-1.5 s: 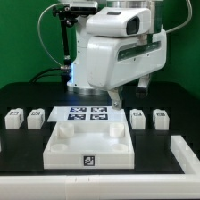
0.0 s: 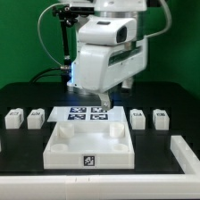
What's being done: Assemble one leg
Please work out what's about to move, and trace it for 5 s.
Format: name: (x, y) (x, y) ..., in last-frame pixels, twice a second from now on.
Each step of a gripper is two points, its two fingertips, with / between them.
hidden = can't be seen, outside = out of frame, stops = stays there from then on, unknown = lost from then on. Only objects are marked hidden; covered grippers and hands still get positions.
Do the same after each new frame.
white square tabletop: (90, 145) (91, 146) (91, 147) (99, 149) (115, 152) (132, 155) (137, 158) stops
gripper: (110, 107)/(125, 97) (90, 130)/(88, 117) (88, 136)/(87, 125) (87, 132)/(87, 129) (87, 131)/(87, 130) (116, 136)/(116, 134) (127, 140)/(127, 139) (127, 143)/(126, 136) (127, 148)/(125, 133) (127, 136)/(128, 122) (149, 108)/(163, 99)

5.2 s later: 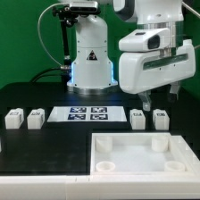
white table leg with tags: (161, 119) (161, 119) (161, 119) (161, 119) (161, 119) (161, 119) (162, 119) (164, 117) (164, 109) (166, 97) (168, 86)
gripper: (151, 108)/(171, 100) (157, 110)/(186, 106) (151, 112)/(179, 108) (154, 109)/(182, 106) (155, 111)/(182, 109) (154, 116)/(180, 115) (158, 119)/(177, 118) (162, 119)/(174, 118) (157, 100)/(170, 98) (159, 97)/(172, 96) (164, 64)/(179, 63)

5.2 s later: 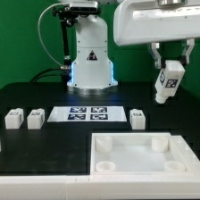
white table leg with tags: (169, 81) (168, 87) (167, 90) (172, 98) (178, 120) (180, 136) (180, 143) (179, 146) stops
gripper: (164, 66)/(179, 65) (162, 69)/(179, 67) (162, 69)/(179, 67) (159, 71)/(177, 69) (168, 100)/(185, 97) (171, 119)/(188, 116) (170, 126)/(187, 123) (169, 129)/(187, 125) (159, 131)/(196, 124) (160, 129)/(197, 122) (160, 135)/(197, 125)

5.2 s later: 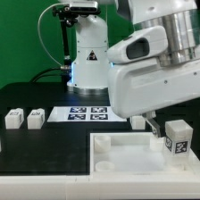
white table leg with tags: (177, 146) (177, 146) (177, 145) (174, 146) (175, 145) (179, 143) (183, 142) (184, 143) (183, 143) (180, 142) (177, 142)
gripper: (164, 136)/outside (159, 143)/(196, 129) (167, 141)/(185, 135) (165, 142)/(185, 141) (162, 139)/(178, 143) (179, 135)/(187, 141) (181, 134)/(195, 145) (167, 133)/outside (159, 139)/outside (171, 138)/(189, 141) (173, 139)/(184, 144)

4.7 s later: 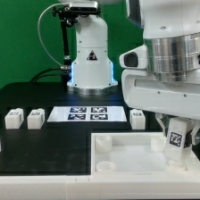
white square tabletop: (137, 158) (137, 158) (137, 158) (137, 158) (137, 158) (135, 157) (133, 156) stops
white table leg with tags: (179, 142) (176, 143) (175, 144) (173, 145) (172, 145) (171, 143) (173, 141) (174, 141) (172, 140) stops
gripper: (173, 137)/(189, 141) (175, 139)/(182, 146) (172, 137)/(187, 147) (164, 138)/outside (150, 145)/(192, 141) (152, 148)/(189, 142) (171, 145)/(175, 145) (176, 146)/(176, 146) (172, 138)/(195, 139) (164, 139)/outside (158, 138)/(181, 127)

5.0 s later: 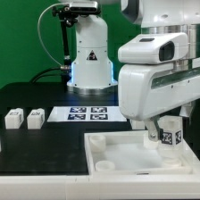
white square tabletop: (132, 156) (132, 156) (136, 157) (137, 157) stops
white table leg with tags: (171, 140) (171, 140) (174, 142) (176, 144) (176, 145) stops
gripper: (158, 138)/(181, 127) (161, 137)/(178, 129) (164, 135)/(182, 133) (166, 137)/(182, 140) (168, 136)/(176, 143) (173, 134)/(185, 145) (164, 137)/outside (160, 140)/(196, 142) (172, 138)/(187, 143) (181, 139)/(187, 146) (169, 136)/(198, 147)

